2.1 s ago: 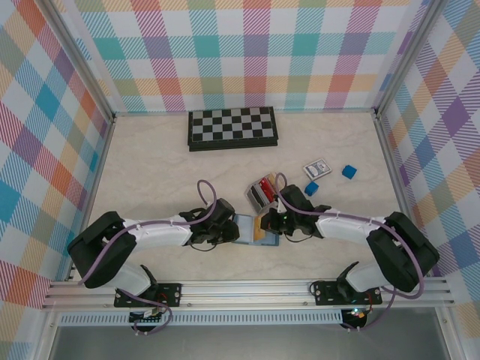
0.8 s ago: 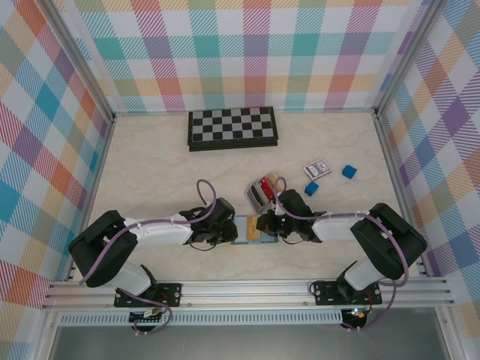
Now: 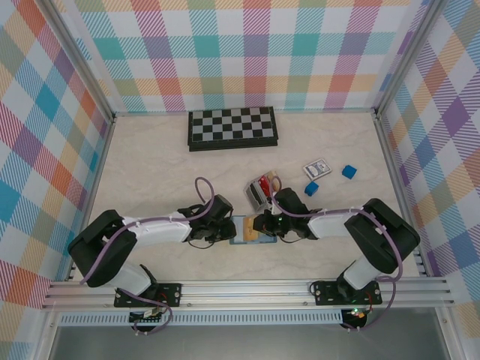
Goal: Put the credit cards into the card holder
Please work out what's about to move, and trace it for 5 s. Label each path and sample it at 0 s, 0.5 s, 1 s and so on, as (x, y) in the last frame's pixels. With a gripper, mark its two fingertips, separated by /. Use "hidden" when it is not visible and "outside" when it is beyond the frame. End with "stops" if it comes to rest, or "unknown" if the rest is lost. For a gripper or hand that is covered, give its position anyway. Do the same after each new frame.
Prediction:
robot's left gripper: (228, 233)/(232, 232) (230, 233)/(232, 233) (232, 233)/(233, 233) (232, 233)/(233, 232) (232, 233)/(233, 233) (232, 232)/(233, 232) (232, 232)/(232, 232) (232, 232)/(232, 232) (232, 232)/(232, 232) (228, 230)/(234, 229) (217, 212)/(227, 209)
robot's right gripper: (252, 228)/(253, 228) (251, 227)/(257, 229) (253, 228)/(255, 229) (253, 227)/(257, 229) (250, 229)/(252, 229) (259, 228)/(264, 229) (276, 228)/(282, 229) (283, 229)/(286, 230) (289, 225)/(293, 227) (288, 194)/(295, 197) (255, 189)/(264, 187)

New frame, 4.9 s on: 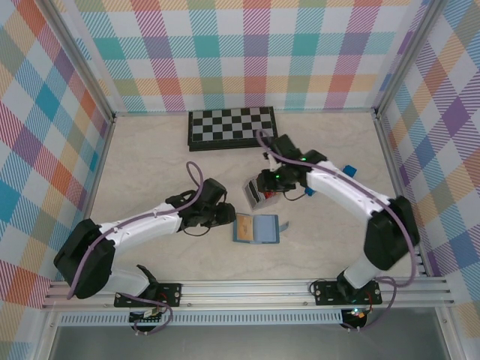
black credit card: (254, 193) (255, 193) (257, 194) (258, 193) (261, 192) (263, 191) (263, 188) (259, 179) (255, 174) (252, 169) (250, 165)
robot's left gripper: (221, 218)/(231, 215) (214, 205)/(224, 200) (212, 208)/(221, 202) (212, 207)/(222, 202) (212, 208)/(222, 203) (212, 209)/(222, 203) (214, 210)/(224, 204) (220, 205)/(232, 198) (236, 172)/(243, 159) (245, 164)/(247, 160) (245, 159)/(245, 159)
robot's right gripper: (261, 187)/(270, 186) (252, 188)/(260, 184) (252, 189)/(260, 184) (256, 186)/(262, 182) (258, 183)/(261, 182) (258, 181)/(259, 181) (260, 179)/(260, 179) (260, 171)/(260, 171) (259, 164)/(259, 164) (255, 160)/(255, 160) (253, 161)/(257, 164)

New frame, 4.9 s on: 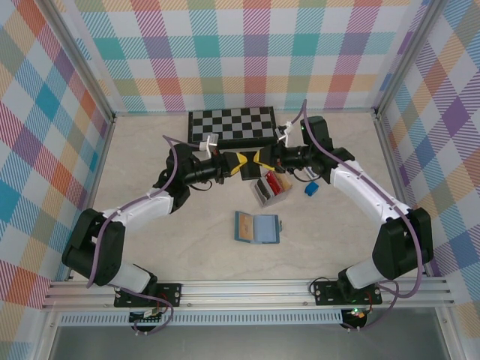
black credit card: (250, 166) (249, 164) (247, 169) (240, 178) (236, 196) (238, 201) (247, 215) (252, 225) stops
black credit card: (251, 166) (250, 164) (253, 162) (265, 164) (264, 184) (263, 190) stops
robot's left gripper: (246, 160)/(246, 160) (245, 158)/(245, 158) (244, 162)/(244, 160) (235, 173)/(235, 173) (233, 193)/(233, 193) (234, 194)/(234, 194) (249, 208)/(249, 208) (251, 218)/(251, 218) (251, 220)/(251, 220) stops
robot's right gripper: (254, 160)/(257, 162) (253, 163)/(255, 165) (256, 162)/(258, 164) (267, 165)/(267, 165) (266, 182)/(266, 182) (264, 185)/(267, 184) (269, 188)/(281, 186) (270, 220)/(286, 221) (273, 225)/(280, 226) (274, 225)/(276, 225) (273, 225)/(275, 225)

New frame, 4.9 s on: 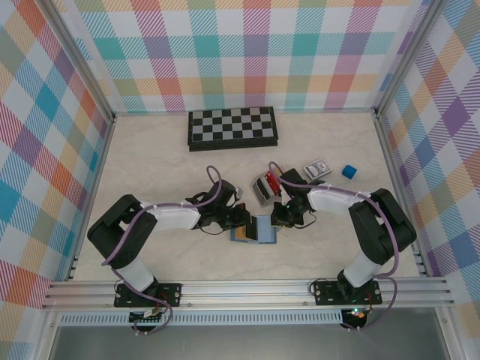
robot's left gripper: (250, 222)/(250, 222) (252, 222)/(252, 222) (249, 225)/(255, 223) (249, 226)/(249, 226) (256, 226)/(256, 226) (248, 225)/(255, 223) (245, 198)/(255, 193) (250, 195)/(260, 189) (254, 193)/(264, 186) (255, 192)/(261, 188) (254, 191)/(259, 189)
robot's right gripper: (273, 225)/(275, 225) (272, 225)/(274, 226) (272, 225)/(274, 226) (272, 226)/(274, 226) (271, 225)/(273, 226) (274, 221)/(281, 222) (275, 184)/(282, 184) (273, 182)/(279, 181) stops

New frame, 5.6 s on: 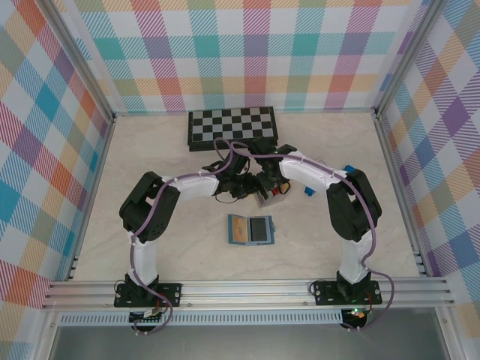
red credit card: (273, 185) (273, 185) (273, 185) (272, 185) (272, 175) (268, 165) (266, 160) (269, 163) (270, 182) (270, 220) (271, 228)
robot's left gripper: (254, 192)/(259, 189) (254, 192)/(259, 189) (254, 192)/(259, 189) (253, 193)/(258, 190) (248, 189)/(258, 184) (255, 165)/(260, 156) (262, 157)/(262, 157) (264, 157)/(264, 157) (240, 184)/(251, 177) (221, 227)/(233, 223) (229, 231)/(235, 229)
robot's right gripper: (271, 183)/(279, 179) (273, 180)/(277, 178) (275, 178)/(276, 178) (273, 177)/(273, 177) (275, 172)/(275, 172) (275, 161)/(275, 161) (273, 159)/(274, 160) (269, 159)/(270, 161) (269, 186)/(269, 186) (269, 226)/(269, 226) (271, 225)/(271, 225)

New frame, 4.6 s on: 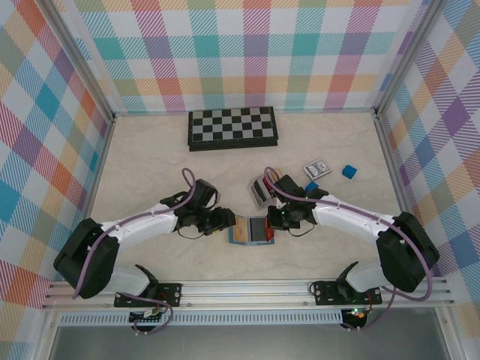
red credit card: (270, 228) (270, 228) (269, 227) (268, 227) (273, 227) (272, 225) (273, 226) (276, 226) (274, 224) (273, 221) (274, 218)
robot's left gripper: (223, 228)/(234, 224) (230, 231)/(234, 230) (231, 232)/(233, 231) stops
robot's right gripper: (270, 225)/(270, 225) (271, 225)/(271, 225) (269, 224)/(269, 224) (266, 222)/(266, 222) (275, 224)/(275, 224) (272, 223)/(272, 223) (274, 223)/(274, 223) (276, 224)/(276, 224) (274, 223)/(274, 223) (271, 220)/(271, 220) (262, 218)/(263, 218)

